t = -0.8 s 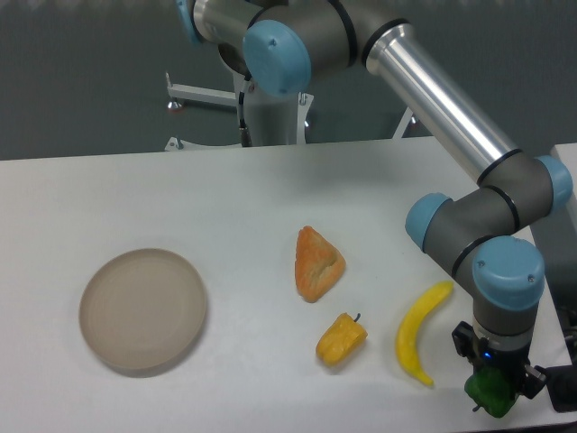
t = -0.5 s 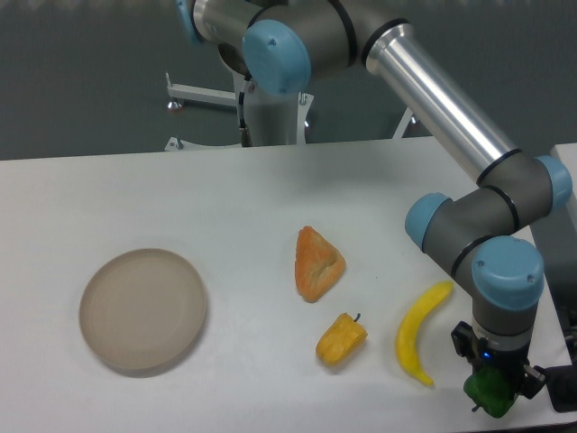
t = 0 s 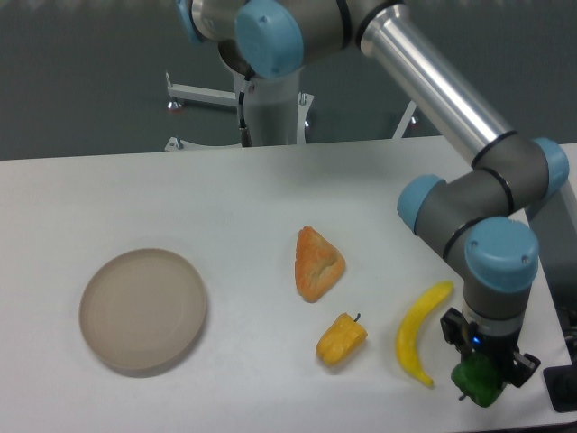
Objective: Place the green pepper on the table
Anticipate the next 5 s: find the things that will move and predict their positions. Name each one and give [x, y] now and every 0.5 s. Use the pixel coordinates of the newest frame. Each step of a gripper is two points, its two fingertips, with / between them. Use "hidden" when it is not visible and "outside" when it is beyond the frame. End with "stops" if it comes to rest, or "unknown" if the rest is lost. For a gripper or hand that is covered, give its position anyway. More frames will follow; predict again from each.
green pepper: [479, 379] [445, 333] [430, 273] [416, 234] [397, 225] [380, 222] [376, 220] [374, 218] [375, 218] stops
gripper: [504, 385]/[478, 368] [468, 343]/[443, 325] [441, 277]/[421, 259] [431, 235]/[415, 219] [404, 231]/[390, 215] [389, 228]/[375, 212] [383, 225]/[369, 209] [383, 224]/[369, 208] [384, 225]/[368, 207] stops

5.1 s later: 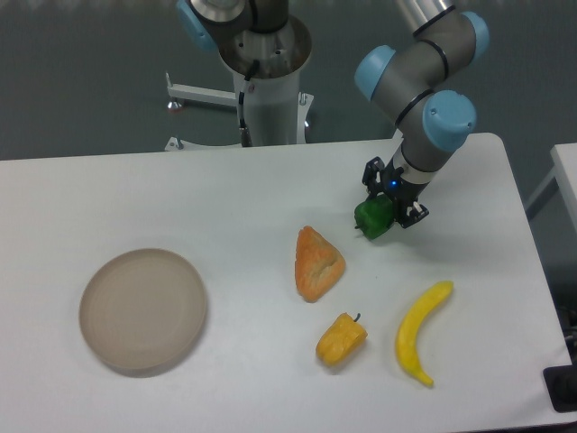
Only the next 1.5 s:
gripper: [388, 223]/[371, 204] [395, 227]/[369, 198] [423, 231]/[389, 199] [464, 240]/[423, 210]

